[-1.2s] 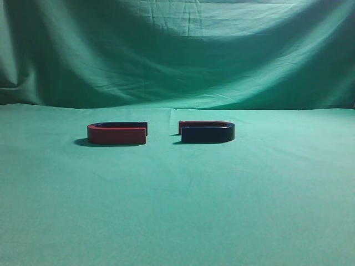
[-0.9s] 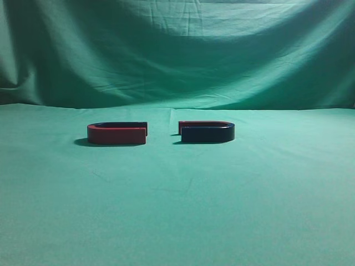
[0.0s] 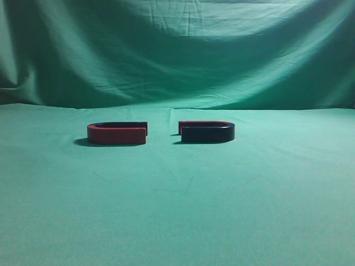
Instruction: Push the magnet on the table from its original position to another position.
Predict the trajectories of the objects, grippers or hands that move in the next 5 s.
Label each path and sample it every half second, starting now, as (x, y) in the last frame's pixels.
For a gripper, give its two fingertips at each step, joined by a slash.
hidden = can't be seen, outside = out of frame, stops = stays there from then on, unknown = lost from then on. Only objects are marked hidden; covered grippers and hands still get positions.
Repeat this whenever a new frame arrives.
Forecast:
red and blue horseshoe magnet: (207, 131) (207, 131) (207, 131) (207, 131) (207, 131) (207, 131) (207, 131) (196, 132) (177, 132) (170, 132) (170, 132)
robot's right gripper: outside outside outside outside outside (281, 95)/(281, 95) (251, 130)/(251, 130) (232, 133)/(232, 133) (204, 131)/(204, 131) (214, 58)/(214, 58) outside

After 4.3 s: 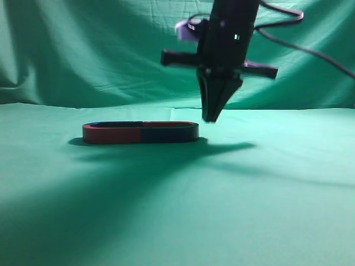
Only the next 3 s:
robot's right gripper: (209, 118)/(209, 118) outside outside stops

